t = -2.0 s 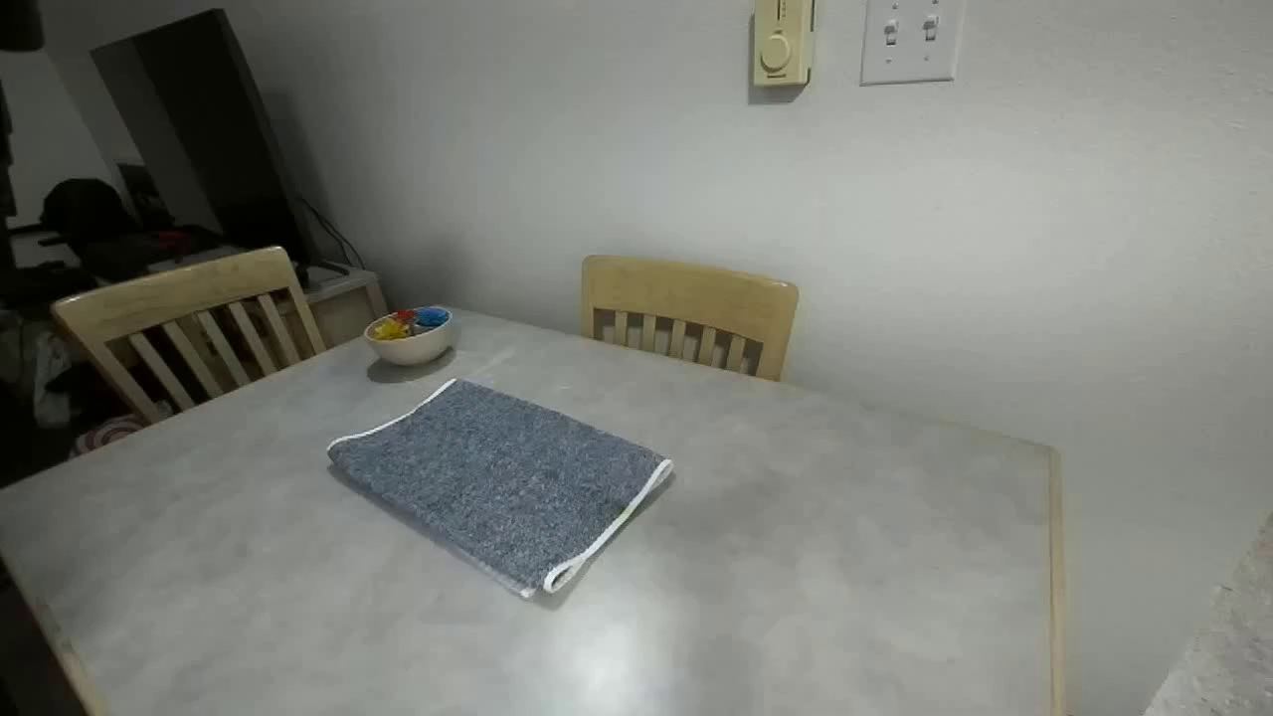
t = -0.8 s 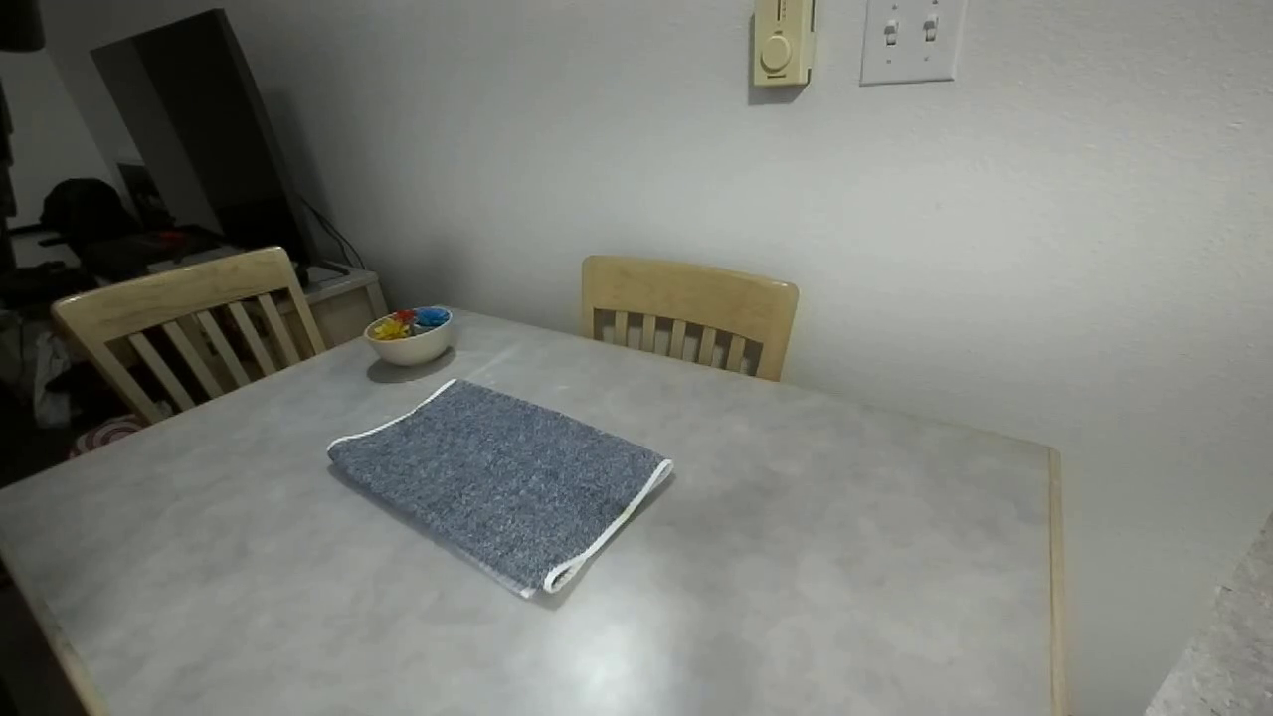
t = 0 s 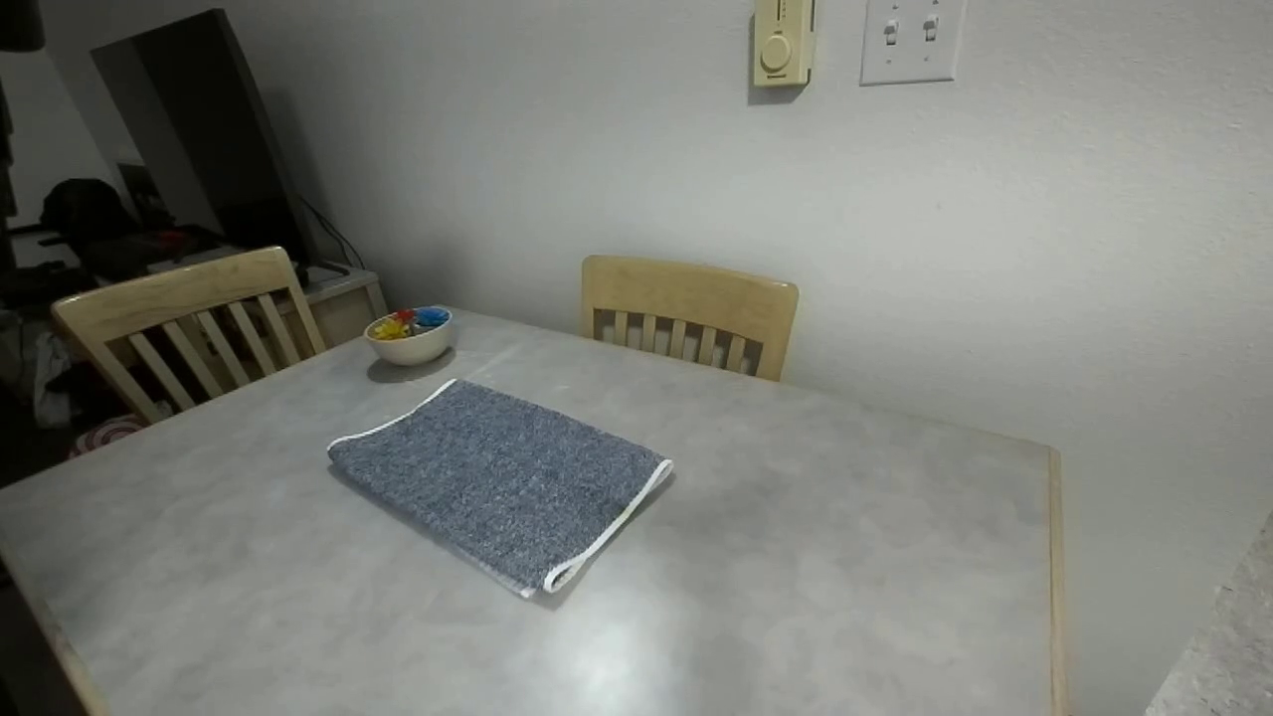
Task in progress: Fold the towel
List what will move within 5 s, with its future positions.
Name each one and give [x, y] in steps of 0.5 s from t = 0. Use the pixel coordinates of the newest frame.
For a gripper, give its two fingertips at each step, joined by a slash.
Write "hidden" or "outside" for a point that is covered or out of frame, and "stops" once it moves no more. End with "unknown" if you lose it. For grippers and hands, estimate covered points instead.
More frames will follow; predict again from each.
robot gripper: [4, 215]/[8, 205] [4, 215]/[8, 205] [4, 215]/[8, 205] [4, 215]/[8, 205] [4, 215]/[8, 205] [4, 215]/[8, 205] [4, 215]/[8, 205] [23, 229]/[29, 218] [42, 243]/[49, 231] [143, 274]/[146, 261] [192, 282]/[191, 267]

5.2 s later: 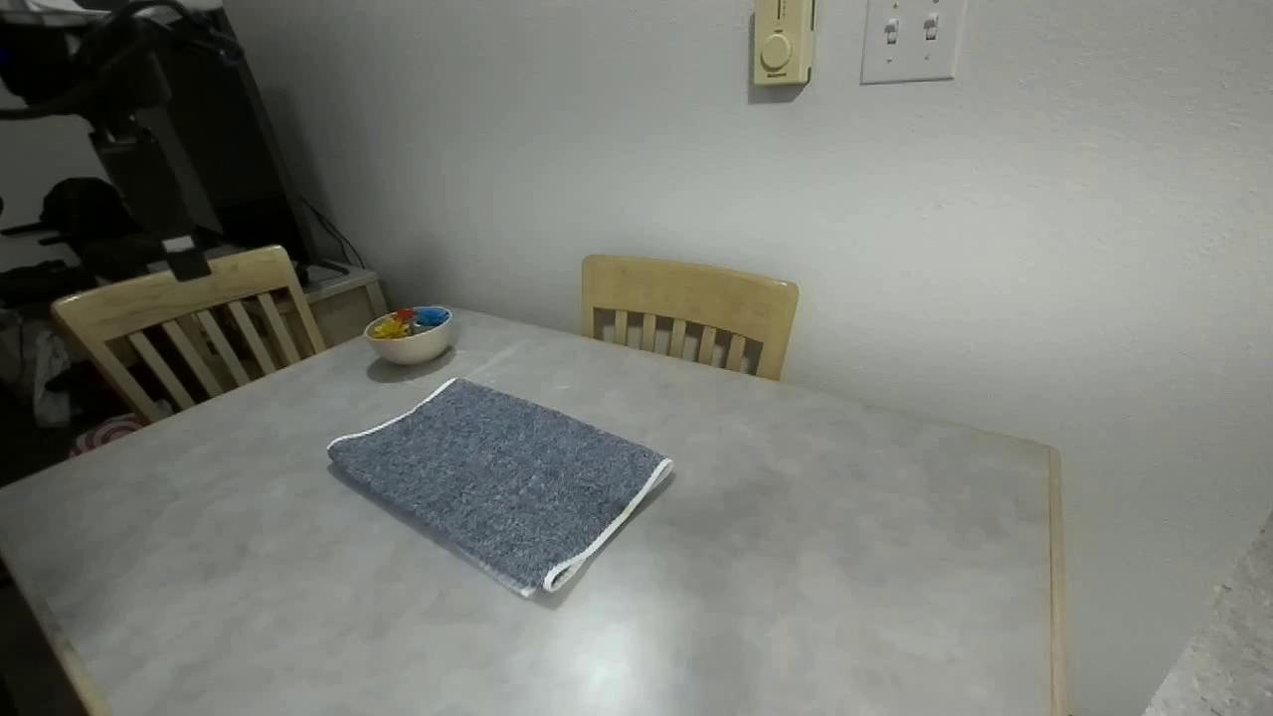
robot gripper: [191, 278]/[189, 263] [207, 268]/[227, 253] [230, 288]/[259, 273] [255, 314]/[288, 301] [279, 341]/[318, 328] [297, 353]/[332, 343] [314, 364]/[343, 355] [331, 376]/[355, 368] [341, 403]/[372, 395] [352, 412]/[387, 405] [363, 416]/[402, 409]

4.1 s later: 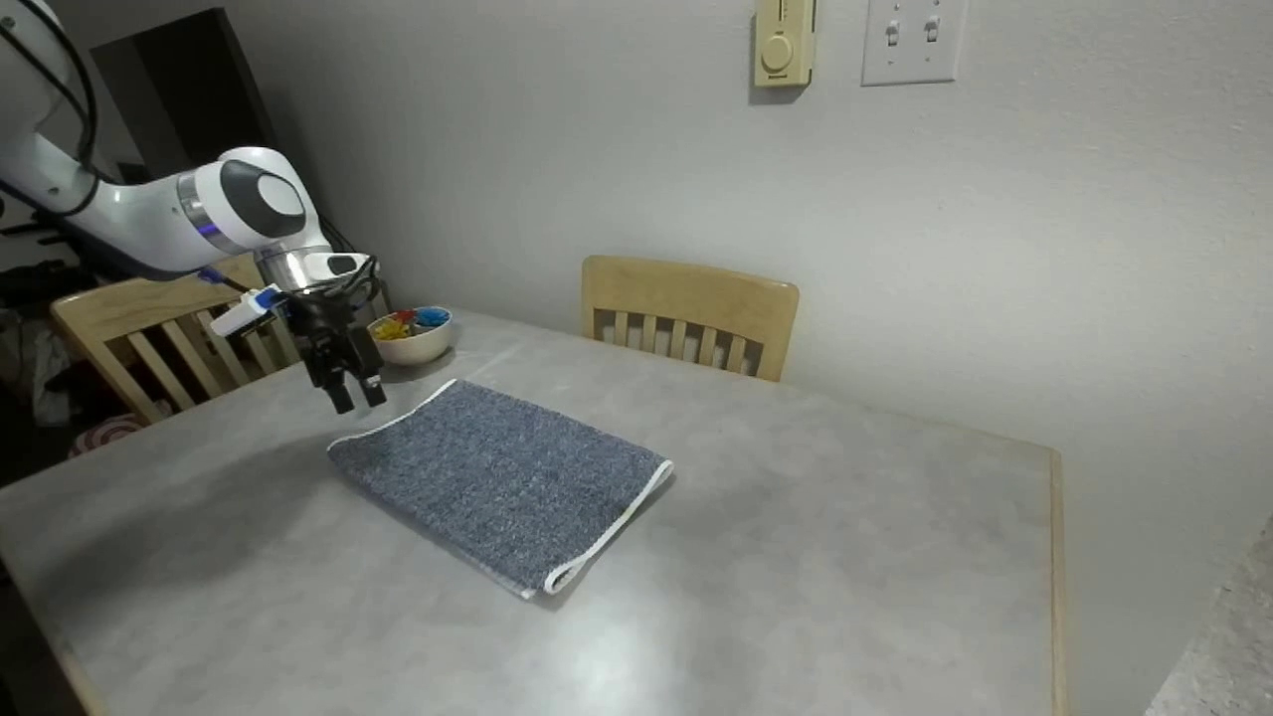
blue-gray towel: [499, 479] [499, 479] [499, 479] [499, 479] [499, 479] [500, 479] [504, 478] [496, 471] [486, 464] [459, 450] [449, 442]
robot gripper: [344, 410]/[376, 402] [355, 413]/[391, 406] [365, 417]/[406, 410] [375, 421]/[416, 415] [380, 424]/[407, 419] [392, 423]/[400, 421] [419, 419]/[426, 419] [410, 415]/[416, 415] [398, 408]/[404, 408] [368, 376]/[374, 376] [366, 346]/[372, 346]

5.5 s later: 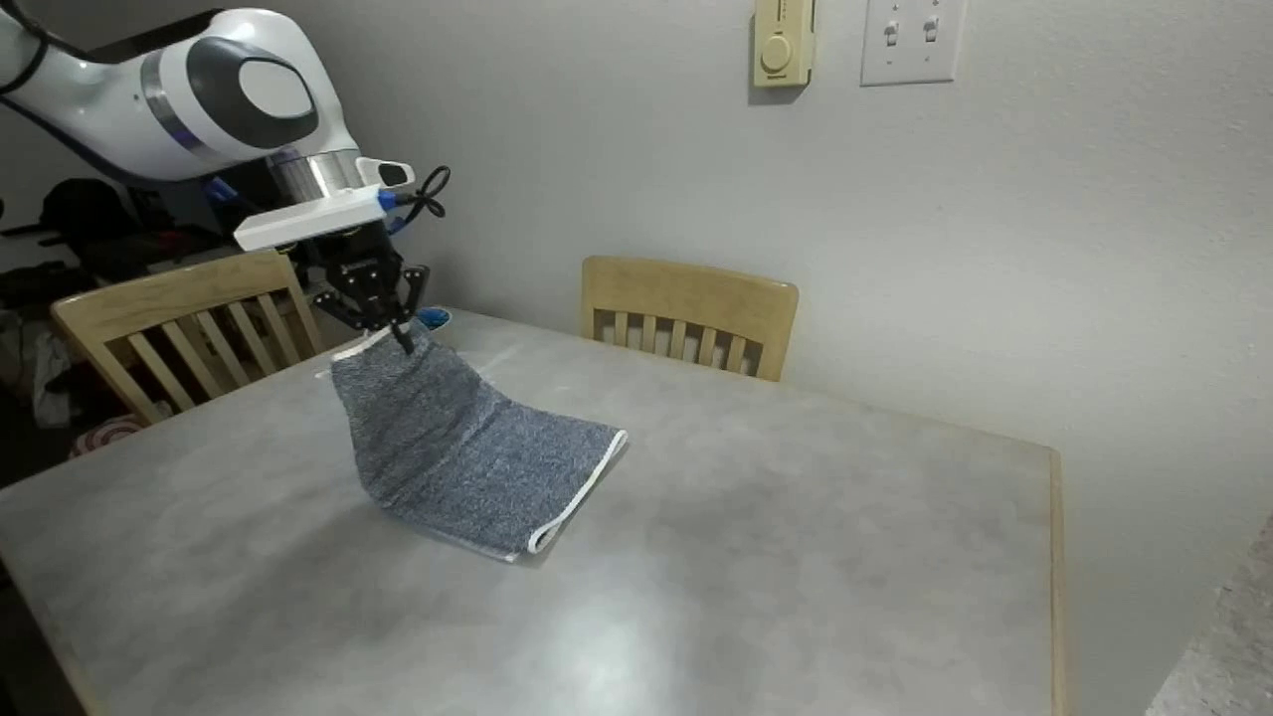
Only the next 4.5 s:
blue-gray towel: [465, 450] [475, 454] [482, 459] [484, 462] [486, 466] [491, 468] [498, 470] [505, 471] [508, 478] [509, 481]
robot gripper: [404, 350]/[410, 350] [416, 354]/[425, 354] [429, 361]/[439, 361] [444, 373]/[454, 374] [458, 385]/[468, 387] [473, 389]/[483, 391] [489, 387]/[500, 391] [504, 386]/[516, 390] [497, 366]/[552, 387] [451, 333]/[528, 349]

